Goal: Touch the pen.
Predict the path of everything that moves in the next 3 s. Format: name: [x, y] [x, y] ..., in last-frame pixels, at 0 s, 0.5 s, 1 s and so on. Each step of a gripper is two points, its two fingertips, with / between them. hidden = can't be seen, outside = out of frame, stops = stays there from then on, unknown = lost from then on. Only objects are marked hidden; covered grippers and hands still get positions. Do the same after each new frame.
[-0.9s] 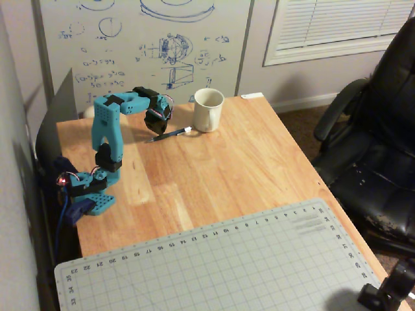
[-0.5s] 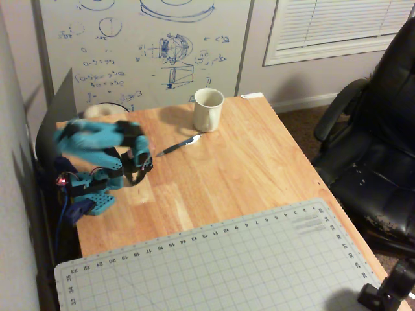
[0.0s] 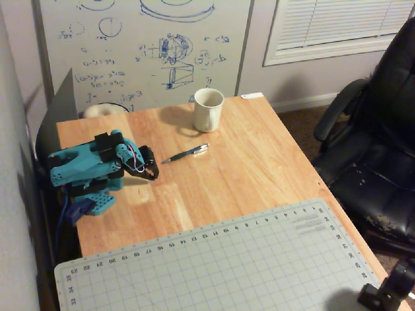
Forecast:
robot gripper: [154, 179]/[157, 178] [154, 181]/[157, 179] [156, 172]/[159, 170] [163, 161]/[166, 158] [175, 155]/[178, 153] [177, 156]/[181, 154] [177, 157]/[182, 155]

